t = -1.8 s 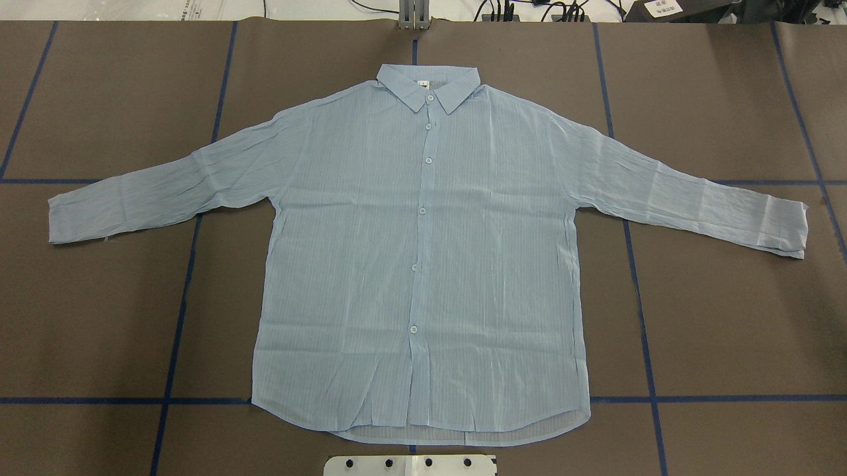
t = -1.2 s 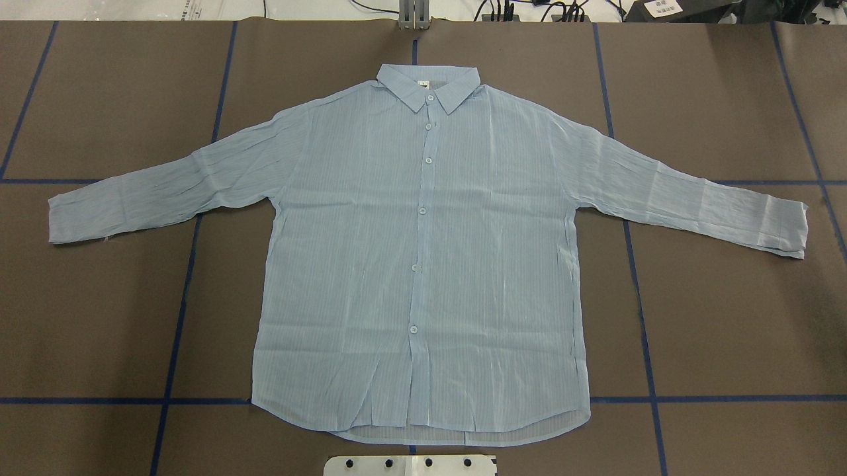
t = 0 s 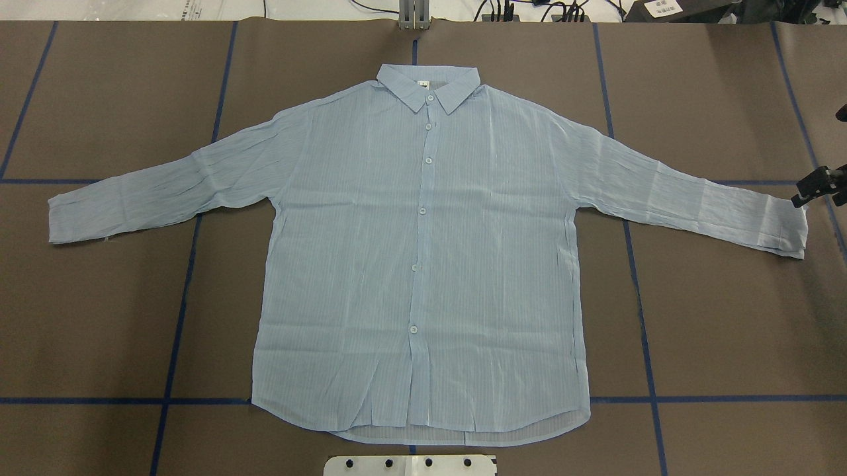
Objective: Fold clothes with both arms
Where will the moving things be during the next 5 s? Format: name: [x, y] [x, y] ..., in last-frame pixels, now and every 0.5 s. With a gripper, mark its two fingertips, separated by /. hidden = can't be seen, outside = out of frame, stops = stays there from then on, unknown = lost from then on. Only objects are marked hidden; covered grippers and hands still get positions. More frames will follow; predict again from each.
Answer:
light blue button-up shirt: [425, 251] [425, 251] [425, 251] [425, 251] [425, 251] [418, 252] [408, 253] [401, 254] stops
robot's right gripper: [796, 204]/[834, 203] [788, 205]/[823, 205] [790, 210]/[823, 211] [796, 209]/[801, 209] [782, 197]/[783, 197] [731, 173]/[732, 173] [582, 160]/[582, 160] [440, 135]/[440, 135] [390, 125]/[390, 126] [368, 134]/[374, 139] [338, 128]/[373, 159]

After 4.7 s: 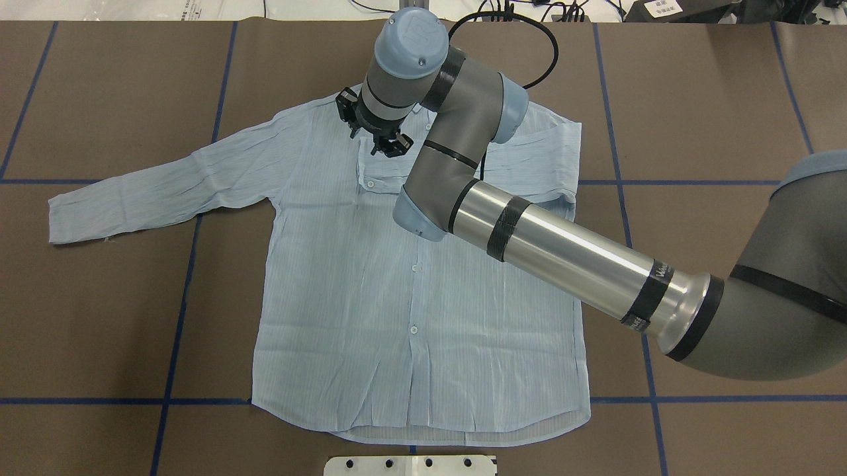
light blue button-up shirt: [394, 255] [394, 255] [394, 255] [394, 255] [394, 255] [394, 255] [394, 255] [395, 255] [398, 256] [404, 257] [412, 259]
robot's left gripper: outside outside [11, 183]/[49, 188] [36, 194]/[69, 198] [42, 201]/[74, 205] [46, 203]/[74, 207] [51, 206]/[70, 208] [64, 205]/[65, 205] [93, 184]/[93, 184] [207, 159]/[208, 159] [409, 182]/[409, 181]
robot's right gripper: [355, 135]/[373, 150] [345, 131]/[383, 164] [388, 147]/[426, 181] [398, 151]/[436, 185] [399, 151]/[437, 185] [399, 151]/[437, 185] [400, 150]/[437, 184] [400, 149]/[437, 184] [421, 137]/[458, 173] [541, 118]/[580, 151] [632, 109]/[673, 139]

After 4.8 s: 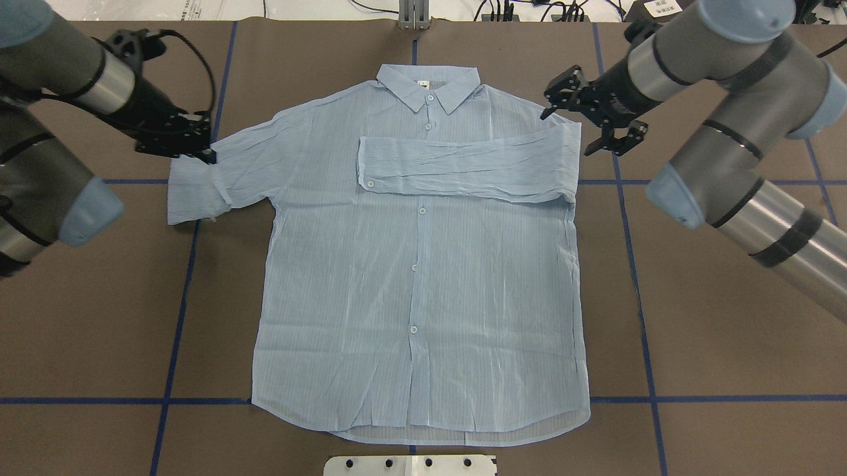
light blue button-up shirt: [408, 258] [418, 260] [425, 262] stops
robot's left gripper: [327, 180]/[328, 180] [474, 175]/[475, 175] [501, 178]/[528, 159] [453, 199]/[500, 166] [332, 216]/[377, 191] [246, 238]/[290, 218] [241, 237]/[285, 216] [240, 236]/[284, 216] [239, 236]/[283, 215] [238, 235]/[282, 214] [237, 243]/[282, 222]
robot's right gripper: [607, 112]/[647, 142] [647, 108]/[688, 138] [643, 142]/[684, 169] [608, 242]/[651, 268] [584, 315]/[625, 349] [576, 360]/[616, 396] [575, 393]/[617, 430] [572, 414]/[606, 444] [574, 407]/[605, 434] [577, 409]/[590, 421] [581, 411]/[581, 411]

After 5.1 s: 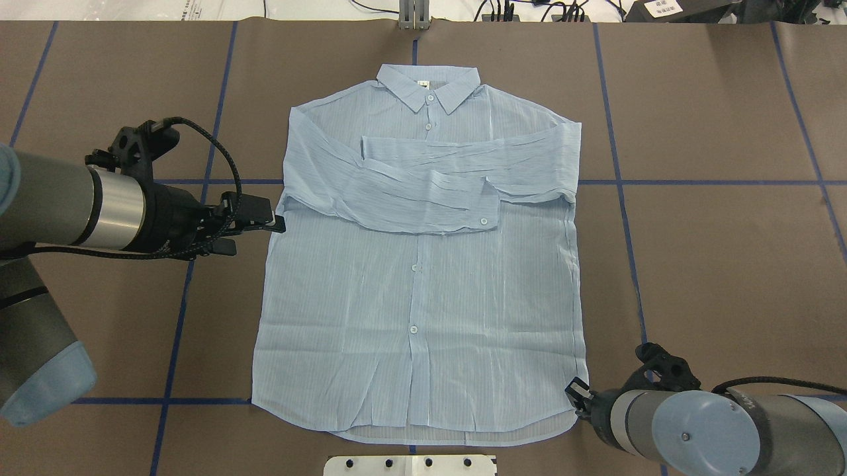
robot's left gripper: [239, 250]/[284, 230] [247, 356]/[293, 338] [239, 418]/[283, 400] [241, 422]/[274, 408] [239, 417]/[269, 405] [249, 412]/[267, 405] [261, 393]/[261, 393] [268, 395]/[268, 395] [249, 403]/[270, 395] [241, 408]/[273, 396] [245, 402]/[270, 392]

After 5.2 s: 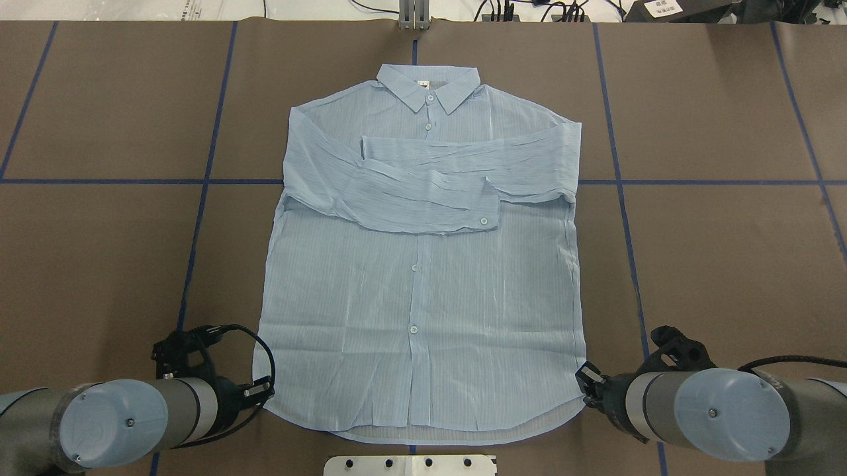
light blue button-up shirt: [425, 262] [425, 262] [429, 262] [433, 263] [437, 258] [435, 214] [431, 180] [431, 172] [431, 164] stops
robot's left gripper: [246, 401]/[270, 391] [260, 389]/[260, 389] [277, 399]/[277, 399] [273, 408]/[273, 408] [276, 372]/[276, 372] [276, 234]/[276, 234] [270, 154]/[270, 154] [288, 111]/[288, 111] [292, 94]/[292, 94] [293, 99]/[293, 99] [279, 104]/[291, 97]
robot's right gripper: [588, 398]/[588, 399] [588, 398]/[588, 399] [593, 398]/[594, 398] [617, 400]/[617, 400] [628, 347]/[628, 348] [609, 248]/[609, 249] [602, 167]/[602, 167] [569, 115]/[570, 115] [567, 108]/[567, 108] [564, 111]/[564, 111] [560, 107]/[586, 129]

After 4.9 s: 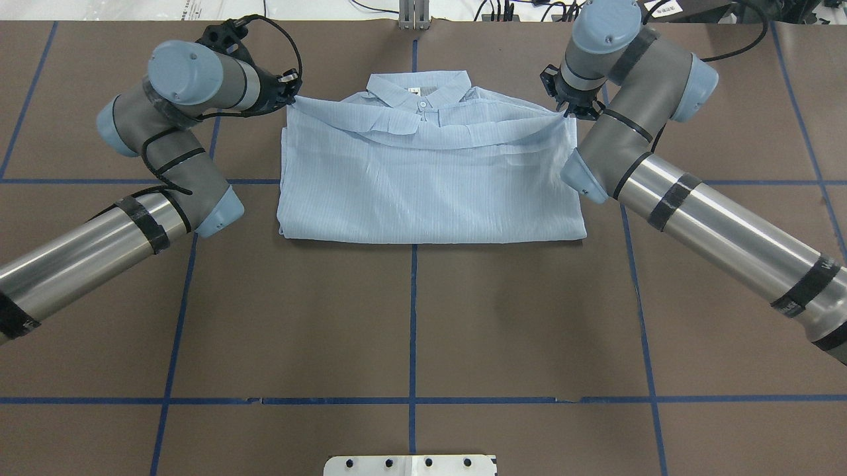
light blue button-up shirt: [431, 164] [431, 164] [431, 164] [431, 164] [431, 165] [431, 165] [458, 201] [485, 260] [504, 331] stops
robot's left gripper: [283, 102]/[291, 98] [257, 109]/[288, 95] [251, 112]/[282, 98] [246, 115]/[278, 101] [247, 114]/[278, 100] [247, 114]/[279, 99] [250, 117]/[281, 102] [270, 151]/[300, 133] [300, 192]/[331, 173] [327, 258]/[366, 232] [335, 302]/[376, 278]
robot's right gripper: [558, 105]/[579, 122] [581, 165]/[616, 197] [565, 193]/[597, 227] [562, 205]/[593, 239] [565, 216]/[586, 239] [579, 231]/[580, 232] [595, 288]/[596, 289] [597, 414]/[598, 415] outside [567, 422]/outside [562, 271]/[587, 323]

